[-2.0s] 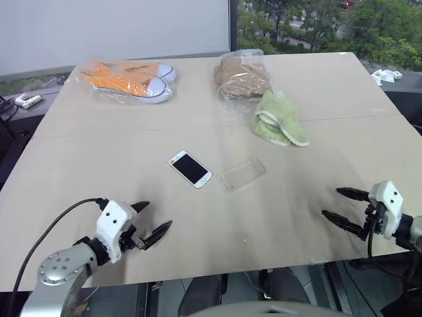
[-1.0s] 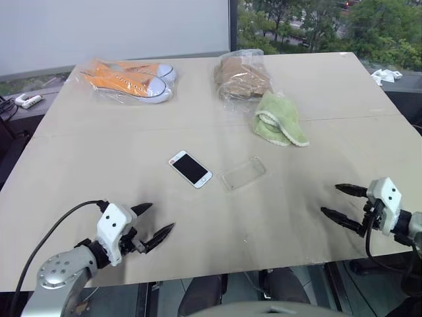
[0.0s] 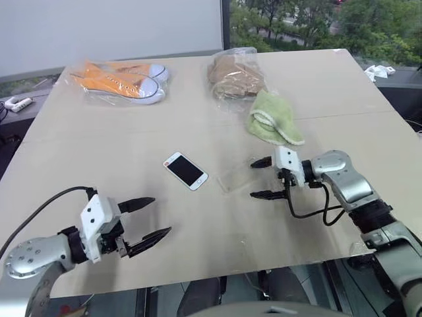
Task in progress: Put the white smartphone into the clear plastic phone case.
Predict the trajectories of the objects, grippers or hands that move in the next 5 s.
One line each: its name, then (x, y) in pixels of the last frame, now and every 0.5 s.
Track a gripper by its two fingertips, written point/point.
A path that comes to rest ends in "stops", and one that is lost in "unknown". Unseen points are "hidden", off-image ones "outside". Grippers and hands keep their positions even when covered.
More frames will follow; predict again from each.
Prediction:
white smartphone: (185, 171) (185, 171) (185, 171) (185, 171) (185, 171) (185, 171) (182, 172) (185, 169) (187, 165) (207, 164) (238, 176)
clear plastic phone case: (240, 175) (244, 180) (249, 186) (253, 190) (255, 188) (256, 188) hidden hidden hidden hidden hidden
left gripper: (156, 199)/(172, 227) (157, 199)/(173, 229) (158, 198)/(173, 228) (159, 197)/(174, 227) (156, 188)/(174, 213) (115, 193)/(140, 211) (113, 199)/(139, 215) (115, 197)/(141, 214) (116, 194)/(142, 212) (123, 193)/(147, 213) (135, 197)/(154, 219)
right gripper: (250, 166)/(250, 194) (253, 177)/(254, 200) (258, 186)/(260, 202) (262, 188)/(266, 209) (254, 166)/(254, 197) (208, 158)/(194, 183) (204, 171)/(187, 194) (204, 167)/(189, 188) (205, 162)/(192, 181) (223, 160)/(214, 179) (253, 168)/(251, 189)

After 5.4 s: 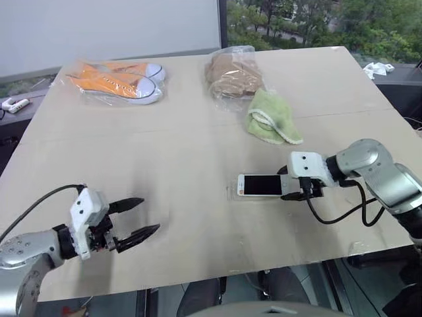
left gripper: (144, 199)/(160, 225) (179, 183)/(186, 213) (219, 166)/(224, 195) (243, 176)/(245, 184) (251, 182)/(252, 184) (253, 184)/(253, 186) (255, 186)/(255, 188) (256, 186)/(256, 188) (257, 186)/(257, 188) (255, 187)/(255, 189) (243, 189)/(243, 191)
right gripper: (278, 174)/(280, 197) (281, 176)/(286, 200) (282, 176)/(287, 200) (281, 175)/(285, 200) (280, 175)/(285, 199) (280, 175)/(285, 199) (280, 174)/(286, 199) (281, 173)/(288, 201) (294, 177)/(298, 193) (302, 183)/(302, 185) (302, 184)/(302, 186)

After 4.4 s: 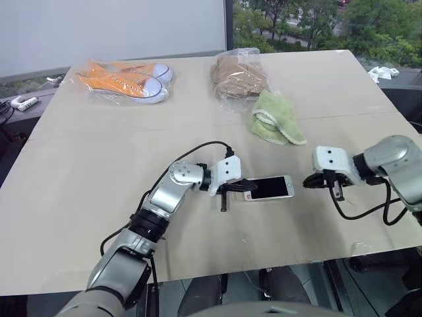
left gripper: (257, 186)/(257, 188) (245, 189)/(245, 191) (233, 192)/(233, 194) (234, 191)/(234, 193) (239, 190)/(239, 192) (237, 189)/(237, 191) (236, 188)/(236, 190) (230, 187)/(230, 189) (227, 186)/(227, 188) (225, 177)/(227, 189) (222, 168)/(228, 196)
right gripper: (303, 183)/(303, 185) (302, 184)/(302, 186) (301, 185)/(301, 187) (296, 186)/(296, 188) (288, 186)/(288, 188) (288, 180)/(289, 192) (288, 173)/(290, 198) (288, 173)/(289, 187) (281, 178)/(281, 183) (280, 182)/(280, 185) (280, 183)/(280, 186)

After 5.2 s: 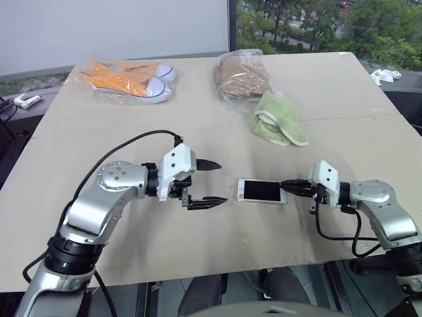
clear plastic phone case: (262, 192) (260, 192) (261, 193) (262, 194) (264, 195) stops
left gripper: (222, 166)/(228, 199) (226, 173)/(232, 205) (238, 176)/(242, 195) (247, 183)/(248, 192) (253, 188)/(253, 191) stops
right gripper: (280, 184)/(280, 186) (278, 185)/(278, 188) (279, 187)/(279, 189) (281, 189)/(281, 192) (282, 193)/(282, 195) (286, 197)/(286, 200) (282, 199)/(282, 202) stops

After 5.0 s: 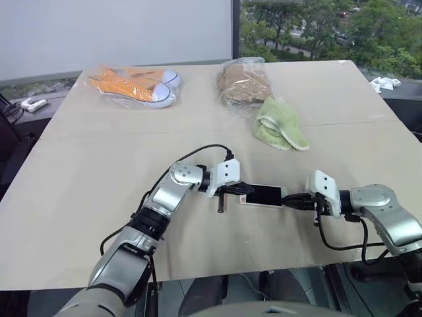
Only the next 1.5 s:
left gripper: (255, 189)/(255, 192) (253, 186)/(253, 189) (222, 181)/(226, 194) (181, 180)/(192, 207)
right gripper: (280, 199)/(280, 202) (291, 183)/(283, 204) (315, 179)/(304, 201) (336, 185)/(326, 207)

